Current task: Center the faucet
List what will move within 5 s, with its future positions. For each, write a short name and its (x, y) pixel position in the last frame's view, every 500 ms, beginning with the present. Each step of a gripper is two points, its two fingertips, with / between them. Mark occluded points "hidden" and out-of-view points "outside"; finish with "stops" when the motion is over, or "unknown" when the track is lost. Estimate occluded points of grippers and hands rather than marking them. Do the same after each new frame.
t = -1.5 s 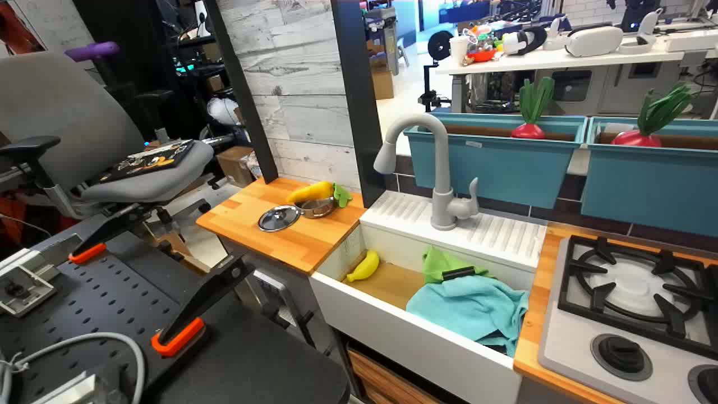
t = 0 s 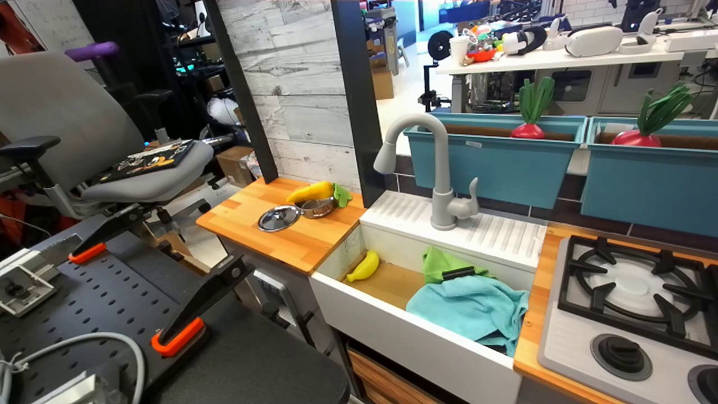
gripper: outside outside outside (314, 39)/(303, 25) (370, 90)/(360, 69) (384, 127)/(378, 104) (387, 144)/(382, 122) (389, 147)/(387, 139) (389, 148)/(387, 142) (393, 154)/(388, 149) (407, 162)/(397, 158)

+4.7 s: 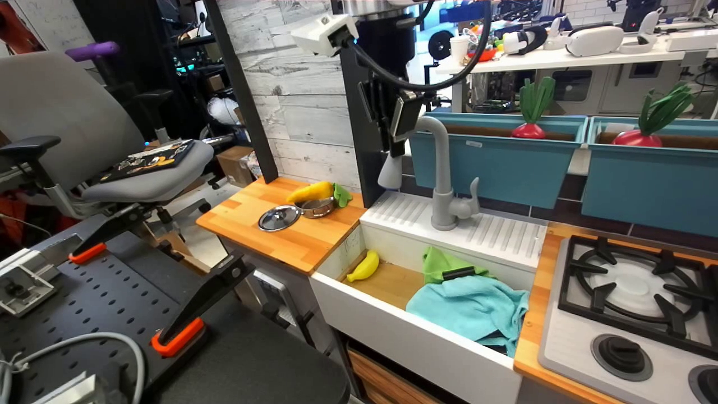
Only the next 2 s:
gripper: (397, 157)/(390, 152) (410, 163)/(400, 159) (433, 168)/(403, 161) (459, 196)/(400, 184) (424, 171)/(361, 160)

